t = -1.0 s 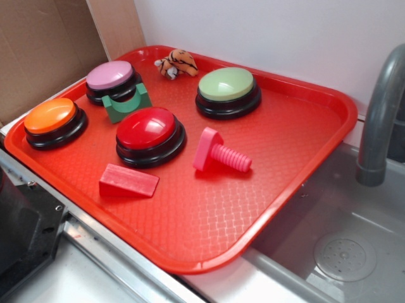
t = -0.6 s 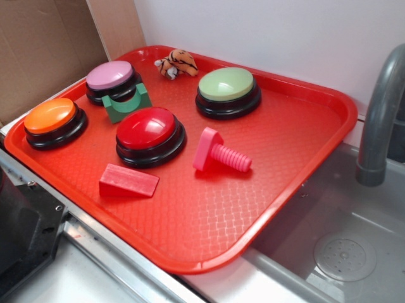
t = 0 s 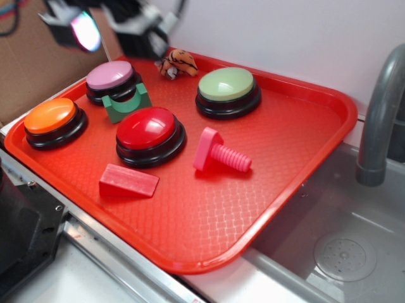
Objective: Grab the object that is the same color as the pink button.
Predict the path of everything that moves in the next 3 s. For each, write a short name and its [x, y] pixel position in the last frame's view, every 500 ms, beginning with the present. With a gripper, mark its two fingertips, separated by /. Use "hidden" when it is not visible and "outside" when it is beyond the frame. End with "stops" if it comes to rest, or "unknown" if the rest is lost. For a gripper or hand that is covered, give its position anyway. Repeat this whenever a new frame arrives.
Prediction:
pink plastic bolt: [220, 153] [220, 153] [220, 153] [220, 153] [223, 151] [221, 137] [175, 70]
robot's right gripper: [98, 51]/[150, 59] [173, 99]/[223, 110] [200, 134]/[246, 150] [213, 146]/[258, 161] [210, 157]/[235, 167] [220, 156]/[239, 166] [168, 73]/[186, 82]

